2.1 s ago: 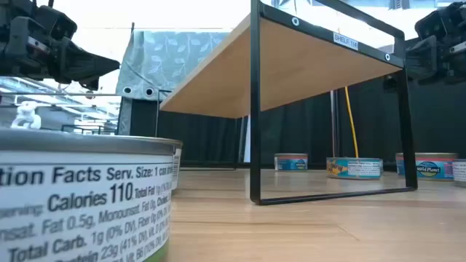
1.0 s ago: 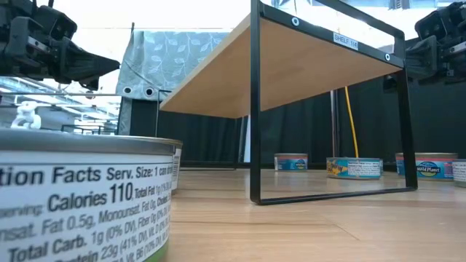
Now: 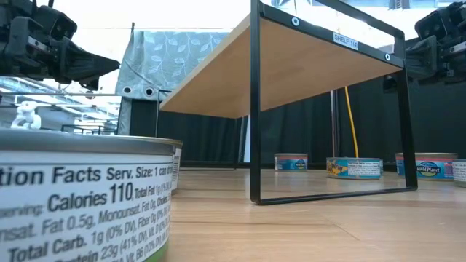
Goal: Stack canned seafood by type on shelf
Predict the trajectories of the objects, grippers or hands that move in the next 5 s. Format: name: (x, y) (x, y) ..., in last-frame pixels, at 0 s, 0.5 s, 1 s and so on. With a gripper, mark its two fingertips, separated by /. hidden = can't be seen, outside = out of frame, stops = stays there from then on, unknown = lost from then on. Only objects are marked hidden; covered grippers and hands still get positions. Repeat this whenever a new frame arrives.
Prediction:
robot's left gripper: (117, 66)/(117, 66) (117, 66)/(117, 66) (117, 66)/(117, 66) (117, 66)/(117, 66) (117, 66)/(117, 66) (117, 66)/(117, 66) (117, 64)/(117, 64) outside outside (168, 1)/(168, 1) outside
robot's right gripper: (371, 69)/(371, 69) (371, 69)/(371, 69) (371, 69)/(371, 69) (371, 69)/(371, 69) (371, 2)/(371, 2) outside (314, 38)/(316, 40) (317, 30)/(319, 32) (316, 24)/(317, 25) (327, 67)/(327, 67) (356, 100)/(356, 100)

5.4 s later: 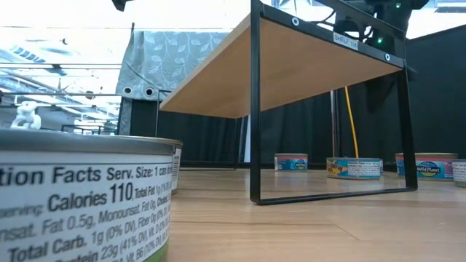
robot's right gripper: (373, 118)/(373, 118) (374, 143)/(374, 143) (368, 158)/(368, 158) (365, 160)/(365, 160) (365, 162)/(365, 162) (362, 165)/(362, 165) (371, 159)/(371, 159) (371, 163)/(371, 163) (371, 163)/(371, 163) (372, 157)/(372, 157) (377, 159)/(377, 159)

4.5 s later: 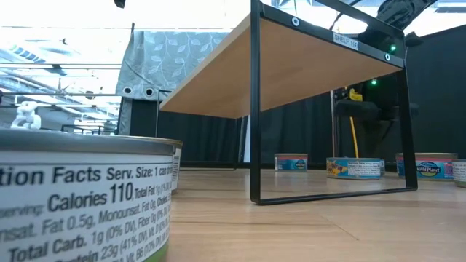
green and white tuna can: (368, 167) (368, 167) (366, 164) (375, 155) (386, 156) (396, 155) (406, 155) (409, 155) (401, 156) (400, 155) (379, 127)
pink and blue Wild Planet can: (427, 166) (427, 166) (427, 166) (442, 167) stops
robot's right gripper: (372, 157)/(372, 157) (377, 159)/(377, 159) (380, 164)/(380, 164) (392, 189)/(392, 189) (391, 185)/(391, 185) (367, 114)/(368, 114) (375, 120)/(360, 117) (401, 141)/(381, 140) (408, 155)/(393, 153) (400, 153)/(395, 152) (330, 89)/(330, 92)

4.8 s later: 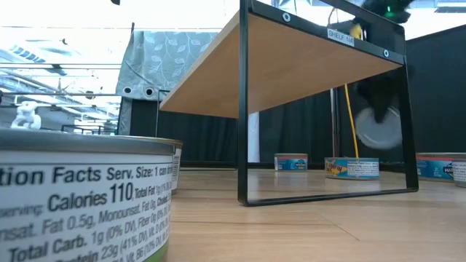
robot's left gripper: outside outside outside outside outside (174, 15)/(174, 15) (206, 65)/(206, 65) (211, 86)/(211, 86) (203, 61)/(203, 61) (142, 70)/(142, 70) (113, 121)/(113, 121)
robot's right gripper: (374, 123)/(370, 123) (277, 33)/(278, 42) (223, 51)/(225, 62) (214, 78)/(217, 90) (217, 90)/(225, 103) (260, 50)/(266, 62) (315, 91)/(321, 92) (318, 85)/(323, 86) (324, 90)/(329, 90) (331, 94)/(334, 93) (339, 84)/(342, 85)

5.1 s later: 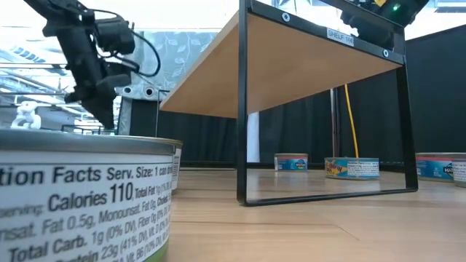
wooden shelf with black frame: (284, 89) (284, 89) (285, 89) (285, 89) (301, 86) (310, 85) stops
robot's left gripper: (111, 129)/(112, 129) (99, 147)/(99, 147) (102, 156)/(103, 156) (97, 160)/(97, 160) (110, 136)/(110, 136) (116, 96)/(116, 96) (119, 108)/(98, 112) (130, 122)/(102, 128) (127, 140)/(104, 144) (119, 145)/(107, 148) (129, 82)/(120, 85)
robot's right gripper: (340, 81)/(343, 82) (340, 78)/(343, 80) (340, 78)/(343, 80) (340, 79)/(344, 80) (342, 79)/(345, 81) (344, 80)/(347, 82) (347, 82)/(349, 84) (349, 83)/(351, 85) (349, 83)/(351, 84) (349, 82)/(352, 84) (328, 65)/(330, 68)

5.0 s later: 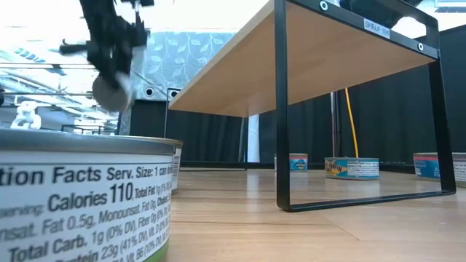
green and white tuna can: (113, 92) hidden hidden hidden hidden hidden (222, 41) (216, 60) hidden (216, 65) hidden
robot's left gripper: (129, 82)/(120, 85) outside outside outside outside outside outside (170, 12)/outside stops
robot's right gripper: (328, 65)/(330, 68) outside outside outside outside outside (228, 37)/(228, 25) (226, 73)/(225, 62) (225, 82)/(224, 68) (225, 77)/(225, 65) (225, 74)/(225, 66)

